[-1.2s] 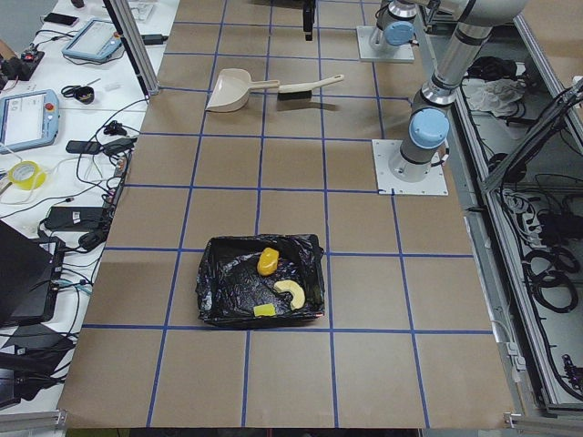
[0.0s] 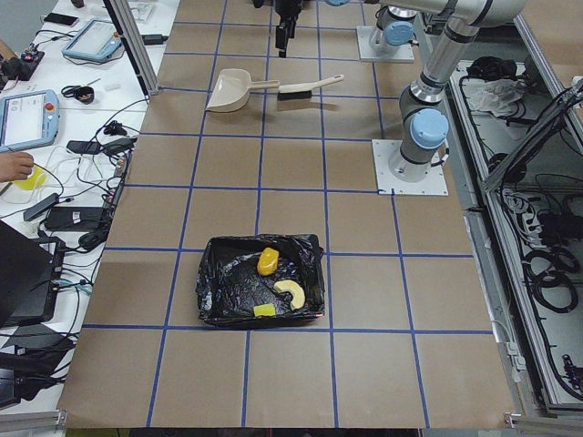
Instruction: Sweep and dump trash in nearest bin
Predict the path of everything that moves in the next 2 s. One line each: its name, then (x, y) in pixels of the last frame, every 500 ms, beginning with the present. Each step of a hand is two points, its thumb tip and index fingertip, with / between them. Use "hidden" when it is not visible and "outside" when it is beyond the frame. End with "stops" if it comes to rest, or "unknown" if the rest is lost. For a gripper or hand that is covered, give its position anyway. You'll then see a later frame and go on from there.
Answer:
human hand: (26, 157)/(34, 163) (16, 192)/(21, 199) (26, 214)/(40, 213) (32, 216)/(46, 215) (35, 213)/(48, 214)

